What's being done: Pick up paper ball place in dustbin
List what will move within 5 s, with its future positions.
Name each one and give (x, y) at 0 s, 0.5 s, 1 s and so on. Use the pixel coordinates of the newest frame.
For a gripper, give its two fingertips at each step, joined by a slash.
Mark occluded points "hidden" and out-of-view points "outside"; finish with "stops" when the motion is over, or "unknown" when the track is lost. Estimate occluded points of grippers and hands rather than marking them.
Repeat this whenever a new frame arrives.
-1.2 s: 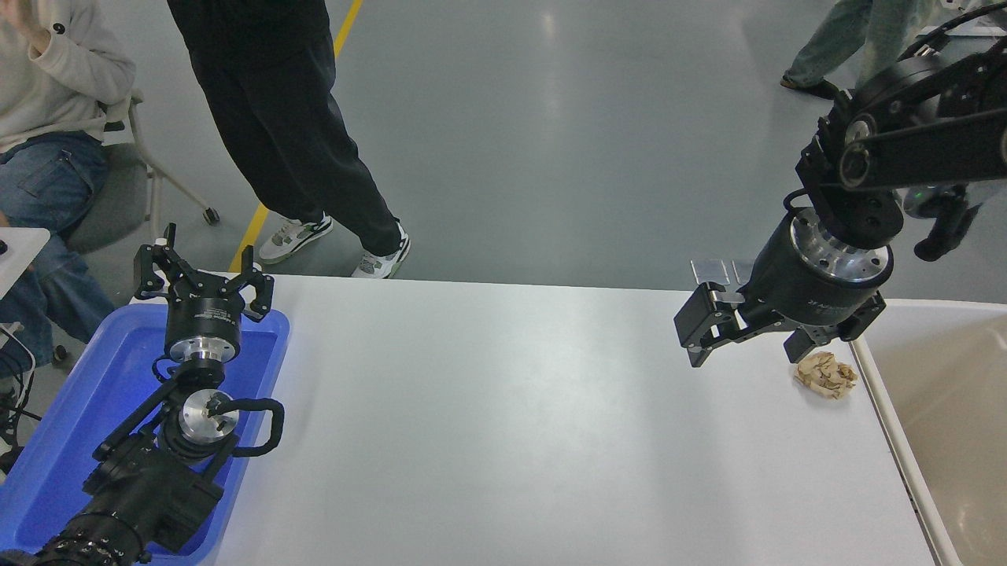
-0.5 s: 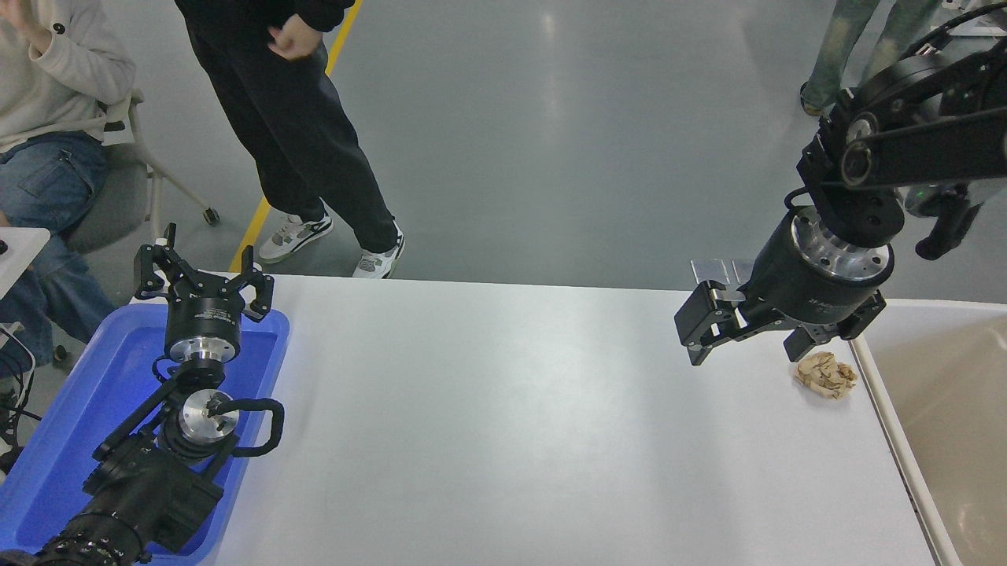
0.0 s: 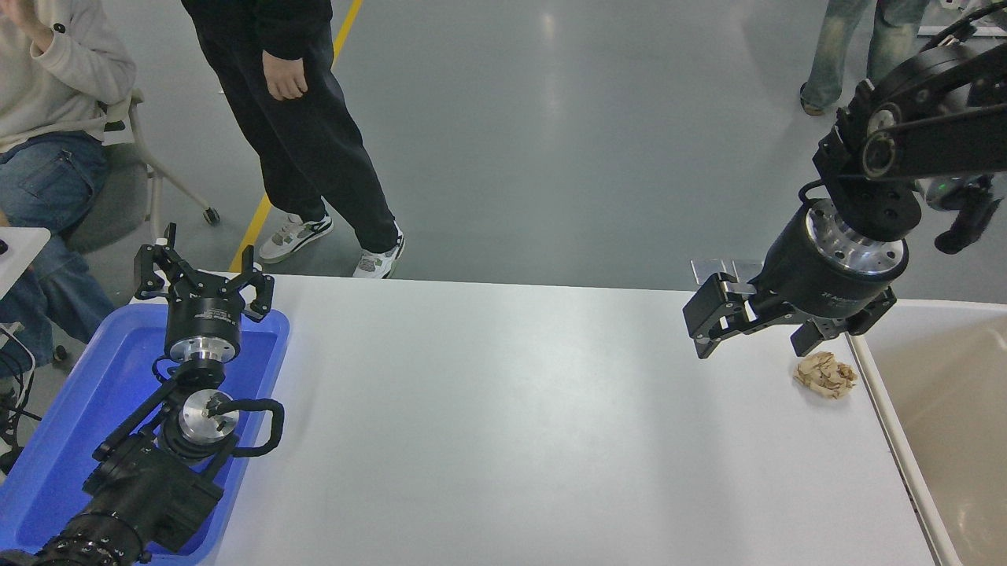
crumpled brown paper ball: (826, 374) (826, 374) (826, 374) (826, 374) (826, 374) (826, 374) (826, 374) (824, 373) (816, 371) (812, 369) (826, 354)
robot's right gripper: (707, 346)/(796, 345) (735, 308)/(815, 311) (757, 296)/(826, 290) (791, 308)/(857, 304) (791, 336)/(855, 338) (781, 352)/(842, 357) (790, 357)/(853, 363) (788, 360)/(843, 364) (809, 364)/(817, 365) (815, 371)/(815, 371) (821, 361)/(821, 361)

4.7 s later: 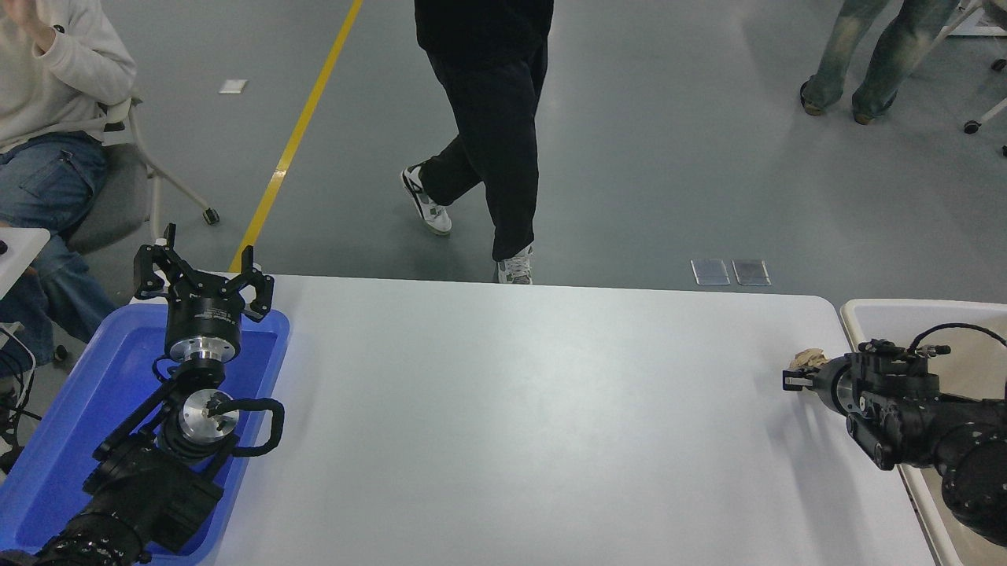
crumpled brown paper ball: (812, 369) (835, 343) (903, 293) (946, 182) hidden hidden hidden (1000, 406) (987, 437) hidden hidden
robot's right gripper: (813, 371)/(813, 371) (835, 343)/(835, 343) (900, 287)/(900, 287) (947, 185)/(947, 185) outside outside outside outside outside/(1000, 476) outside outside

